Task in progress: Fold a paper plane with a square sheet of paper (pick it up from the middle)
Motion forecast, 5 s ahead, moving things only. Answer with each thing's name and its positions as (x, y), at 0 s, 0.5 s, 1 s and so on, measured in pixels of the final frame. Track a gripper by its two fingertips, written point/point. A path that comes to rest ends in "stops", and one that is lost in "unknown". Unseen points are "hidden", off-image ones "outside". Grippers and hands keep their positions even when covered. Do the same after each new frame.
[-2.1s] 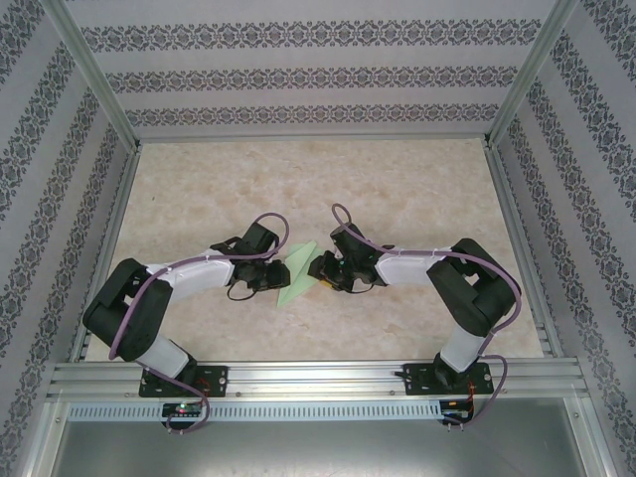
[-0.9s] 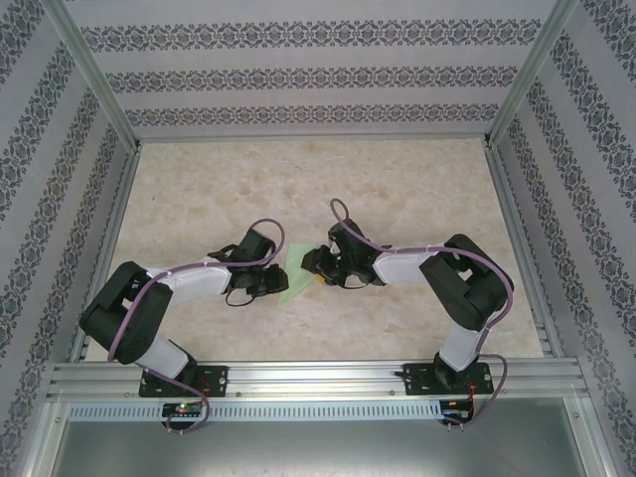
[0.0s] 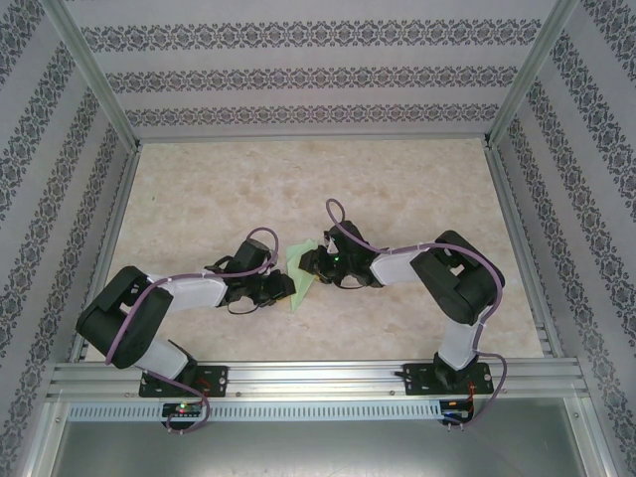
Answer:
light green folded paper: (302, 269) (302, 269) (303, 266) (316, 249) (344, 237) (323, 257) (302, 269) (295, 270) stops
robot's left gripper: (290, 295)/(295, 292) (290, 296)/(295, 292) (289, 294)/(295, 291) (277, 275)/(284, 272) (259, 260)/(266, 258) (225, 273)/(239, 267) (212, 281)/(228, 272) (231, 287)/(247, 279) (244, 284)/(260, 277) (246, 280)/(262, 273) (248, 278)/(263, 270)
robot's right gripper: (298, 268)/(305, 272) (297, 267)/(302, 271) (297, 268)/(299, 269) (309, 250)/(309, 250) (348, 235)/(348, 235) (322, 254)/(324, 254) (281, 272)/(298, 266) (310, 257)/(319, 259) (305, 268)/(315, 269) (303, 266)/(317, 267) (307, 257)/(310, 258)

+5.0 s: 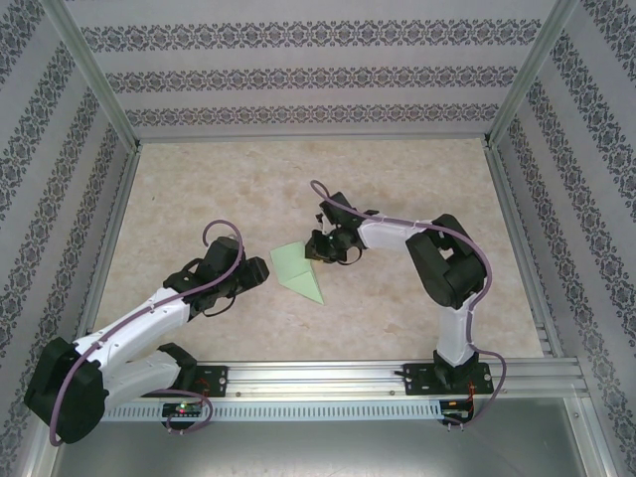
robot's left gripper: (248, 278)/(263, 270) (250, 282)/(266, 274) (252, 277)/(271, 269) (252, 278)/(272, 269) (254, 280)/(273, 271) (254, 279)/(272, 268) (257, 282)/(275, 272) (266, 279)/(284, 269) (266, 280)/(284, 269) (272, 283)/(289, 272) (284, 283)/(300, 274)
robot's right gripper: (307, 258)/(311, 259) (313, 261)/(319, 264) (295, 248)/(304, 253) (313, 259)/(314, 260) (320, 246)/(326, 248) (311, 287)/(311, 287) (318, 278)/(318, 278) (324, 273)/(325, 273) (309, 285)/(311, 285) (320, 285)/(321, 285) (318, 285)/(319, 285)

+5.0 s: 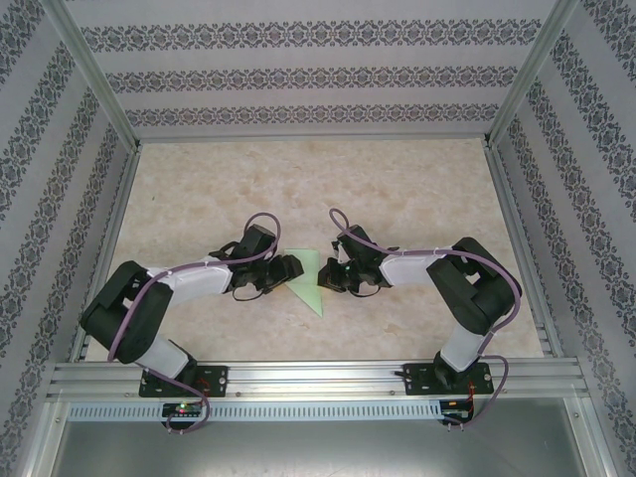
robot's left gripper: (284, 283)/(300, 273) (298, 280)/(307, 274) (300, 278)/(303, 276) stops
robot's right gripper: (318, 285)/(319, 285) (318, 285)/(319, 285) (317, 281)/(322, 283) (321, 276)/(331, 275) (306, 303)/(317, 292) (311, 296)/(318, 288) (310, 295)/(318, 286) (315, 301)/(325, 289) (310, 298)/(315, 291) (311, 296)/(322, 284) (312, 306)/(322, 293)

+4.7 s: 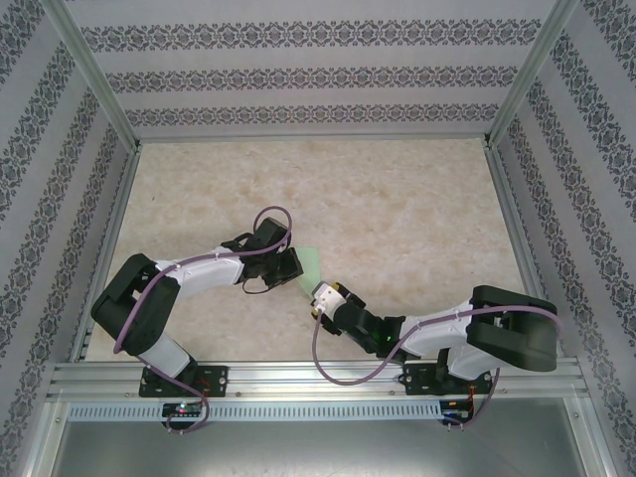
light green folded paper: (307, 275) (307, 275) (307, 275) (307, 275) (314, 266) (317, 259) (319, 257) (317, 258) (315, 259) (320, 260) (327, 260)
robot's left gripper: (298, 274)/(299, 274) (298, 274)/(300, 274) (298, 274)/(299, 273) (295, 274)/(299, 272) (278, 260)/(296, 248) (278, 263)/(293, 254) (283, 267)/(296, 258) (286, 265)/(297, 258) (291, 267)/(301, 262) (299, 264)/(306, 259) (319, 256)/(325, 252)
robot's right gripper: (316, 304)/(327, 290) (304, 302)/(312, 290) (307, 297)/(312, 291) (311, 292)/(311, 292) (314, 282)/(314, 282) (322, 272)/(322, 272) (329, 274)/(329, 274) (315, 269)/(315, 269) (321, 278)/(321, 278) (325, 278)/(325, 278) (326, 276)/(327, 278)

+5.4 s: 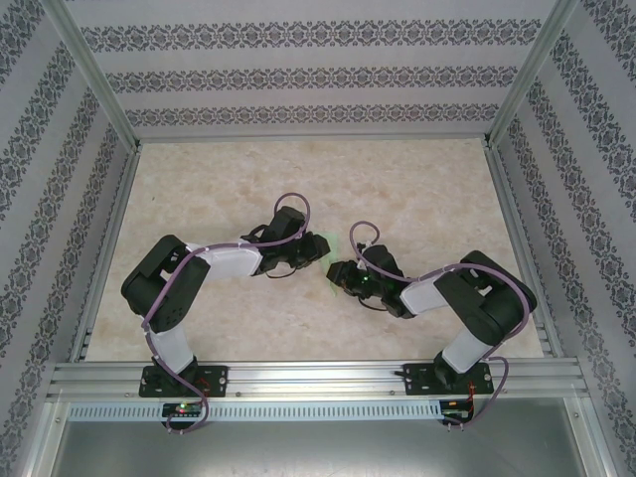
light green folded paper: (330, 258) (337, 254) (340, 252) (337, 255) (332, 261) (329, 263) (325, 264) (322, 265) (319, 263) stops
robot's left gripper: (322, 254)/(328, 251) (325, 255)/(331, 251) (327, 253)/(331, 250) (326, 256)/(328, 254) (323, 266)/(328, 263) (313, 256)/(319, 252) (313, 257)/(314, 256) stops
robot's right gripper: (326, 273)/(331, 277) (326, 270)/(336, 273) (355, 260)/(360, 260) (342, 252)/(353, 255) (334, 253)/(343, 255) (326, 255)/(334, 256) (337, 243)/(348, 244) (329, 284)/(342, 275) (317, 292)/(327, 281) (322, 286)/(325, 283) (320, 286)/(323, 282)

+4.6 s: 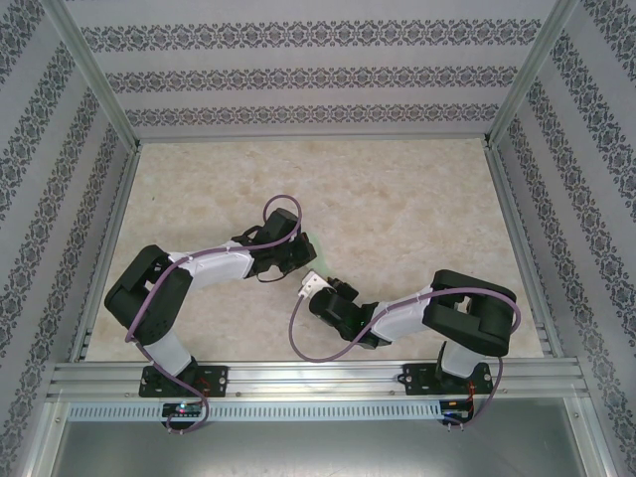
robot's left gripper: (312, 256)/(313, 256) (308, 258)/(310, 257) (308, 258)/(309, 257) (305, 260)/(311, 256) (276, 244)/(293, 232) (280, 256)/(292, 248) (287, 261)/(302, 249) (293, 261)/(310, 248) (293, 264)/(310, 250) (290, 266)/(308, 250) (295, 265)/(301, 260)
robot's right gripper: (322, 285)/(324, 283) (317, 287)/(323, 280) (316, 285)/(320, 280) (318, 284)/(318, 284) (315, 278)/(315, 278) (313, 280)/(313, 280) (314, 278)/(314, 278) (315, 280)/(315, 280) (313, 284)/(314, 283) (310, 284)/(311, 284) (308, 286)/(313, 282)

